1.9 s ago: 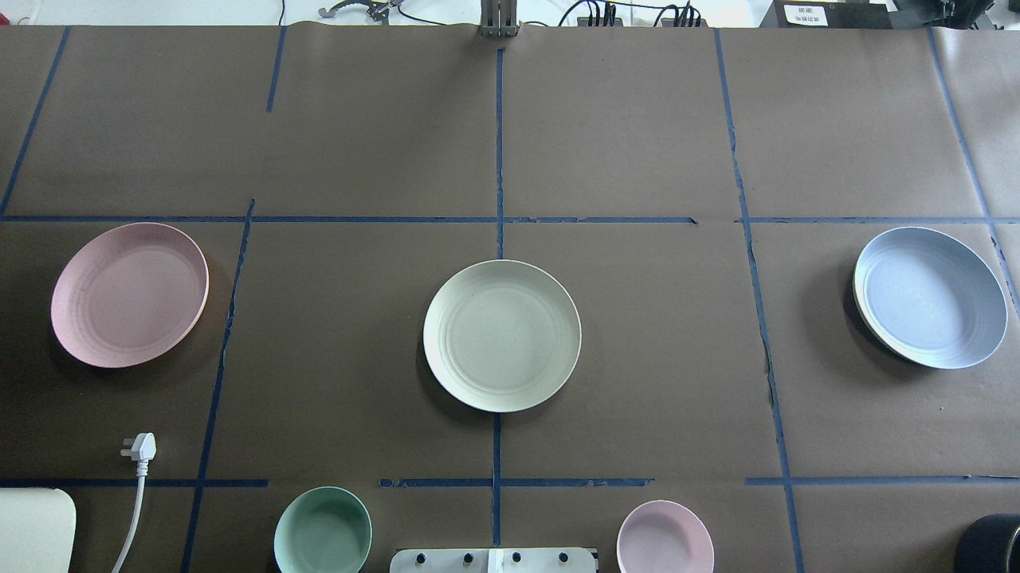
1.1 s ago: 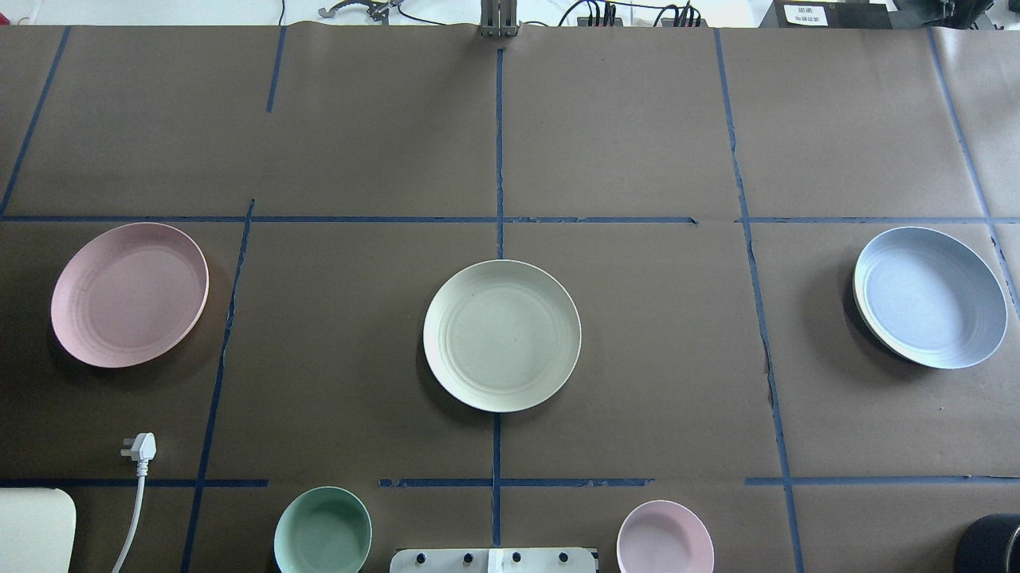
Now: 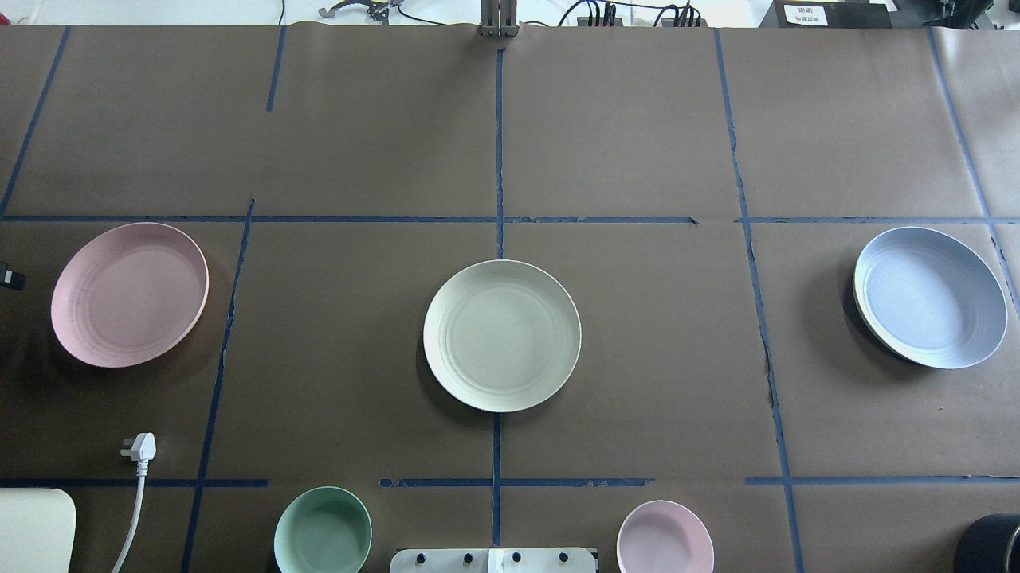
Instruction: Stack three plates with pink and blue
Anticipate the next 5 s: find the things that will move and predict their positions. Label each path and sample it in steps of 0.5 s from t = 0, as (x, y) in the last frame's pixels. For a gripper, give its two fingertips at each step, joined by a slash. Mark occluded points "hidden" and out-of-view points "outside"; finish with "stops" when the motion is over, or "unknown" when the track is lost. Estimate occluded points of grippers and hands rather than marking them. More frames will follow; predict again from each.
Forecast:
pink plate: (131, 294) (133, 294) (147, 293) (170, 290) (280, 251) (402, 273) (492, 328) (506, 342) (503, 338) stops
robot's left gripper: outside/(23, 284) (35, 306)/(83, 303) (77, 302)/(92, 299) (100, 298)/(102, 297) (190, 248)/(192, 247) (333, 282)/(335, 281) (426, 344)/(429, 343) (431, 352)/(434, 351) (412, 346)/(433, 342) (259, 254)/(312, 258) outside/(43, 188)

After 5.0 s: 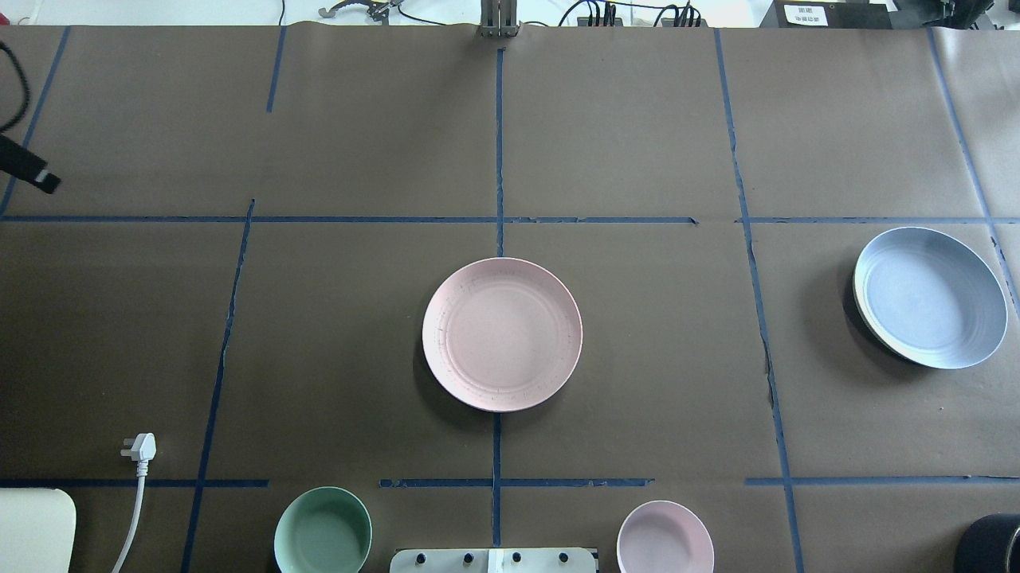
blue plate: (931, 298) (931, 298) (931, 298) (931, 298) (895, 287) (829, 227) (684, 216) (535, 249) (495, 297) (495, 320) (502, 333)
robot's left gripper: (1, 170)/(55, 189) outside outside outside outside outside outside outside stops
robot's right gripper: outside (1015, 298)/outside (974, 292)/outside (970, 300)/(1001, 304) (956, 295)/(960, 296) (894, 238)/(897, 239) (746, 226)/(749, 228) (603, 273)/(605, 274) (565, 317)/(568, 319) (568, 339)/(577, 343) (590, 316)/(639, 333)

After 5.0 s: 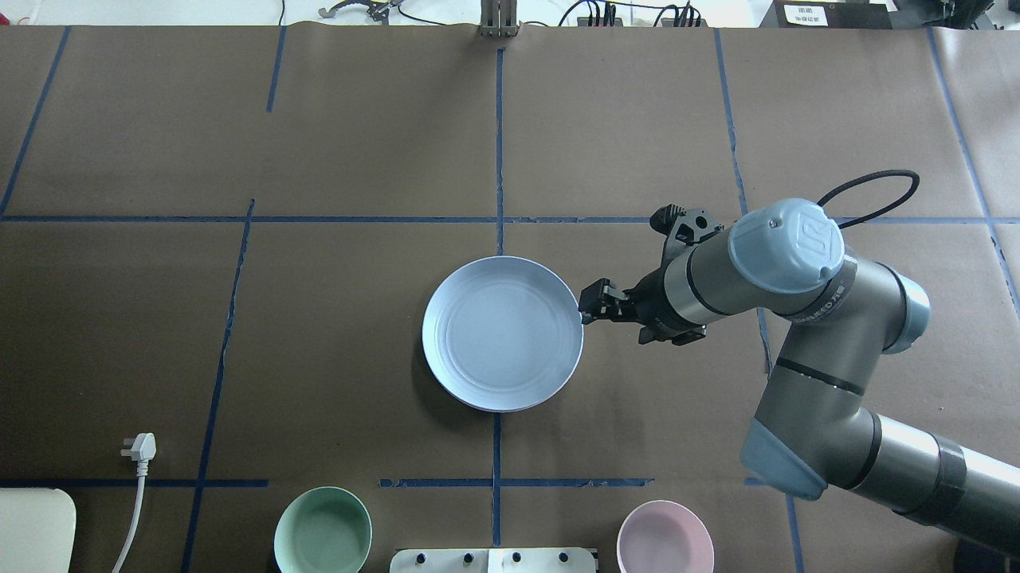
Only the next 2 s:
robot's right gripper: (588, 319)/(636, 335) (716, 244)/(777, 247) (954, 190)/(1010, 179) outside outside

